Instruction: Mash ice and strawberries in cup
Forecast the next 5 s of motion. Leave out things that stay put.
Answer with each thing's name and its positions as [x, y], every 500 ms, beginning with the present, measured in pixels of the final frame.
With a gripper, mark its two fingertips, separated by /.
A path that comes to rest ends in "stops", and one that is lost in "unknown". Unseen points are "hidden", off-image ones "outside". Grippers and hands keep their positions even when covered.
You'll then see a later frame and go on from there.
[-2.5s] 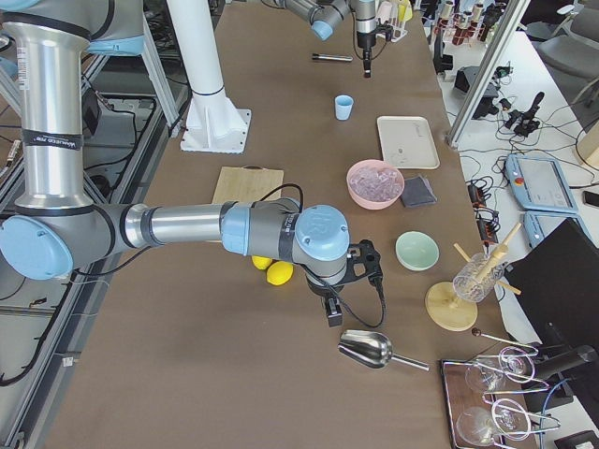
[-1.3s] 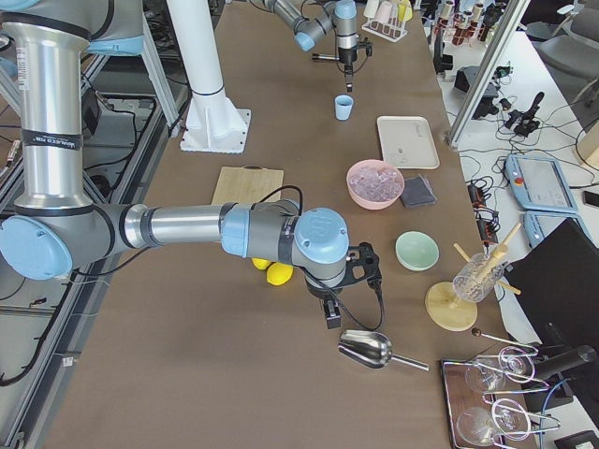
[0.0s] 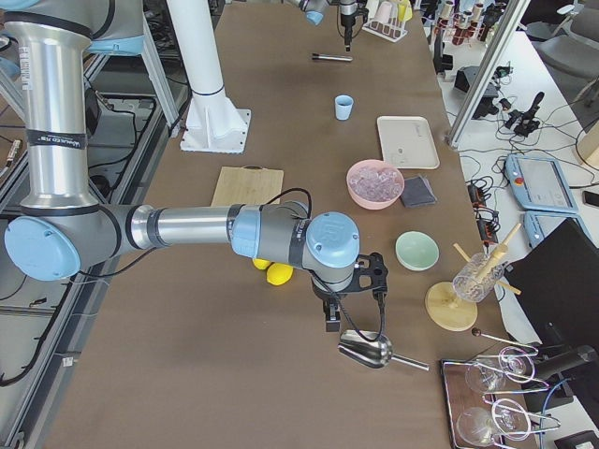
steel muddler with black tip: [332, 58] [332, 58] [332, 58] [333, 58] [334, 57] [338, 58] [350, 62] [362, 67] [369, 70] stops
robot's left gripper: [349, 43]/[347, 52] [349, 48]/[348, 56] [344, 54]/[342, 61] [342, 59]/[341, 63] [342, 61]/[341, 64] [350, 57]/[348, 60] [381, 45]/[379, 47] [385, 54]/[383, 57] [380, 61]/[379, 64] [378, 65]/[376, 67] [376, 66]/[375, 69]
robot's right gripper: [329, 284]/[332, 322] [330, 281]/[333, 318] [331, 279]/[333, 317] [331, 279]/[334, 316] [330, 280]/[332, 317] [330, 280]/[332, 317] [329, 276]/[331, 314] [330, 273]/[333, 310] stops

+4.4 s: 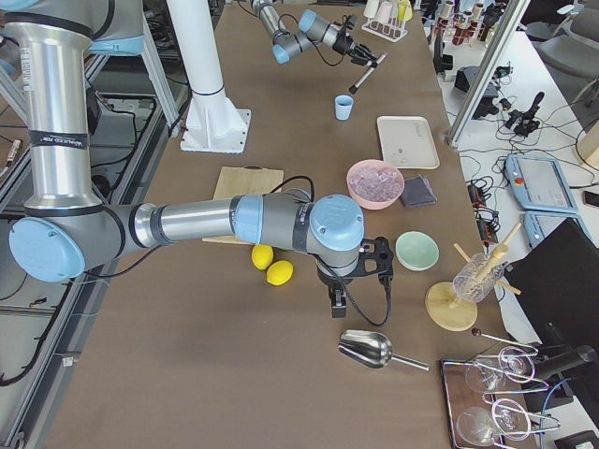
steel muddler with black tip: [368, 73] [367, 74] [366, 76] [365, 82] [363, 84] [361, 87] [361, 85] [361, 83] [365, 70] [374, 40] [359, 31]
robot's left gripper: [378, 64]/[377, 67] [376, 66]/[375, 69] [376, 67]/[374, 69] [375, 72]/[374, 75] [373, 76]/[372, 79] [371, 78]/[369, 81] [376, 67]/[374, 70] [372, 76]/[370, 79] [375, 68]/[374, 70] [392, 35]/[391, 36] [368, 30]/[368, 31]

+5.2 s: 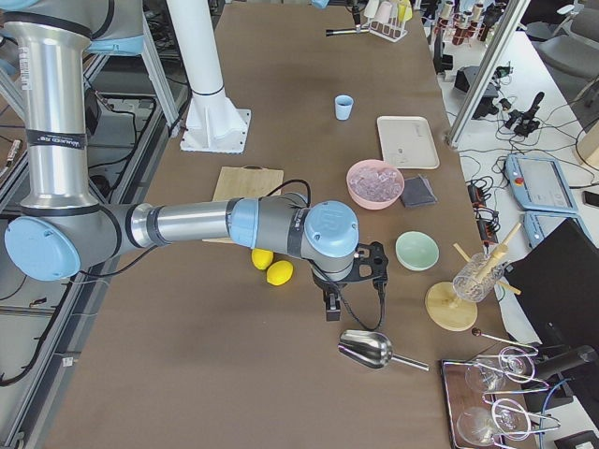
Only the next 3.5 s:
steel muddler with black tip: [347, 31] [341, 37] [334, 42] [328, 47] stops
robot's left gripper: [354, 34]/[355, 36] [339, 37]/[339, 39] [339, 34]/[339, 39] [350, 18]/[350, 23] outside outside outside outside
robot's right gripper: [330, 273]/[333, 310] [332, 271]/[335, 308] [332, 271]/[336, 308] [332, 270]/[336, 307] [330, 274]/[332, 311] [329, 279]/[331, 316] [331, 287]/[333, 324] [336, 292]/[335, 330]

